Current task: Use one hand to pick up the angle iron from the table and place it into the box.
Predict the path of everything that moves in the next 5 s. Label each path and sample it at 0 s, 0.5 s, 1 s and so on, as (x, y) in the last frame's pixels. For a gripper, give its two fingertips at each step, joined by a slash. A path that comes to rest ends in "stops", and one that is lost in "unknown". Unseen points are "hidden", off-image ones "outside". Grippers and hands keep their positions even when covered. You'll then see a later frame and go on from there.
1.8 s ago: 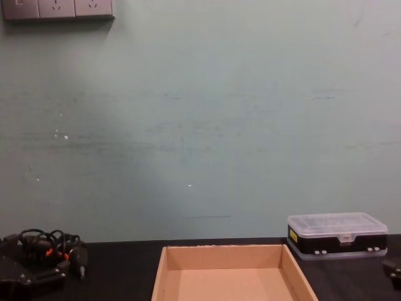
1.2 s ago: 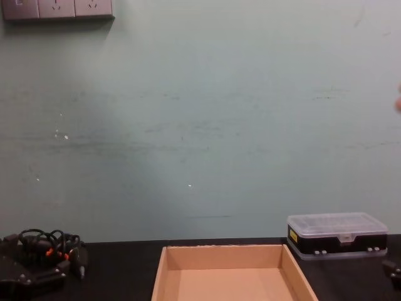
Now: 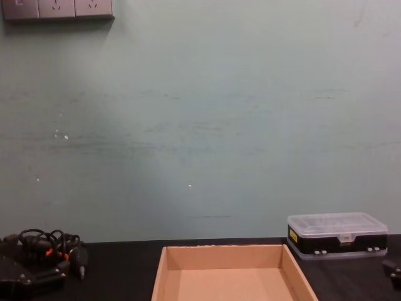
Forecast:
silver angle bracket: hidden hidden hidden hidden hidden hidden hidden hidden hidden (335, 243) (306, 241)
robot's right gripper: (388, 268)/outside (391, 272)/outside outside outside outside outside outside outside outside (350, 255)/(364, 236) (288, 239)/(304, 223)

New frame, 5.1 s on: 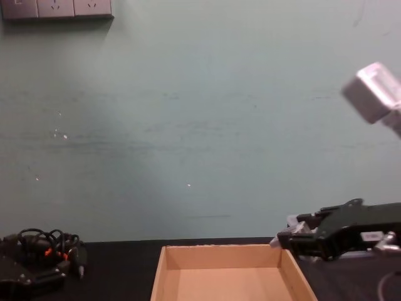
silver angle bracket: (296, 240) (275, 242) (264, 251) (267, 271) (269, 287) stops
robot's right gripper: (283, 240)/(299, 225) (262, 242)/(278, 228) (252, 251)/(268, 238) (249, 257)/(265, 243) (244, 261)/(270, 238) (242, 264)/(274, 235) (270, 261)/(300, 229) outside/(370, 269) outside outside outside

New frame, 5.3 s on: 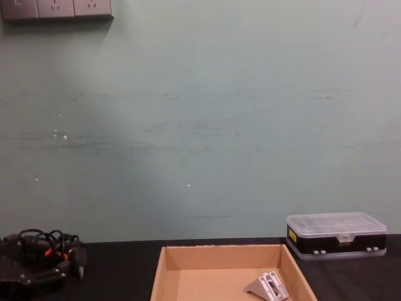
silver angle bracket: hidden hidden hidden hidden hidden (310, 300) (268, 257) (235, 263) (230, 274) (230, 282) (230, 290)
robot's right gripper: outside outside outside outside outside outside (266, 251)/(285, 237) (227, 263)/(246, 250) (222, 276)/(241, 263) (221, 279)/(239, 267) (214, 284)/(245, 263)

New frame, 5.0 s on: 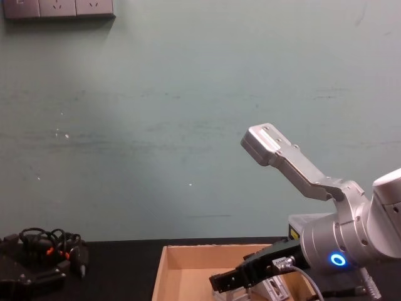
robot's right gripper: (214, 284)/(245, 263) (212, 285)/(248, 261) (241, 275)/(277, 250) outside/(322, 278) outside outside outside outside outside outside outside

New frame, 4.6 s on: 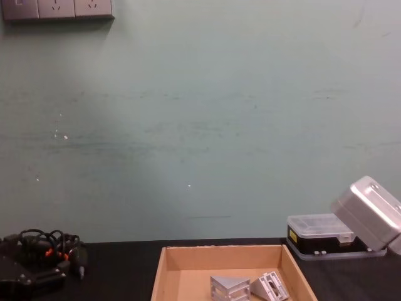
silver angle bracket: hidden hidden (268, 243) (258, 243) (246, 246) (239, 259) (235, 273) stops
robot's right gripper: outside outside (259, 258)/(278, 245) (250, 236)/(268, 226) (236, 245)/(254, 235) (233, 248)/(251, 239) (226, 251)/(258, 234) (225, 252)/(260, 233) (225, 249)/(260, 230) (236, 247)/(273, 228) (266, 268)/(306, 243)

